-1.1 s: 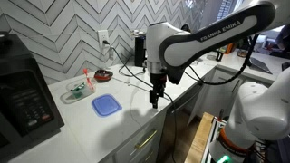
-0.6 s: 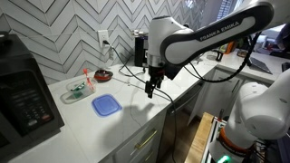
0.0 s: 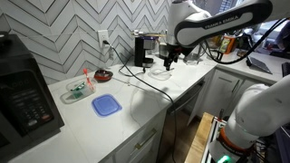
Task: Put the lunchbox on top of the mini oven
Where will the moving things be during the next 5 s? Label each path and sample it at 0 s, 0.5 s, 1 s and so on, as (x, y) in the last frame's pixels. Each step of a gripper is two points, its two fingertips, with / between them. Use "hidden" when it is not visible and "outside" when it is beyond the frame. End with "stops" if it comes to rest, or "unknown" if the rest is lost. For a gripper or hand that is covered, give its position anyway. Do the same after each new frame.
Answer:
clear plastic lunchbox: (161, 73) (161, 73) (161, 73) (161, 73) (161, 73) (162, 72) (165, 67) (166, 55) (159, 49) (143, 43) (101, 33)
gripper: (175, 62)/(168, 70) (179, 61)/(173, 67) (176, 59)/(171, 66) (167, 69)/(163, 74) (160, 73)/(157, 77) (156, 75)/(155, 75) (162, 71)/(162, 71) (164, 59)/(164, 60) (159, 55)/(159, 55) (149, 51)/(149, 51) (102, 42)/(102, 43)

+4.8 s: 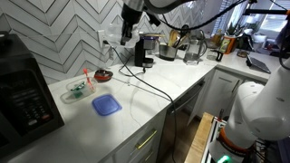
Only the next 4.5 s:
clear plastic lunchbox: (121, 36) (78, 29) (62, 23) (46, 22) (16, 29) (1, 28) hidden hidden (0, 35) (0, 35)
gripper: (122, 44)/(122, 45) (78, 38)/(79, 39) (73, 33)/(74, 34) (57, 29)/(58, 30) (31, 35)/(32, 37) outside outside outside outside outside/(1, 33)

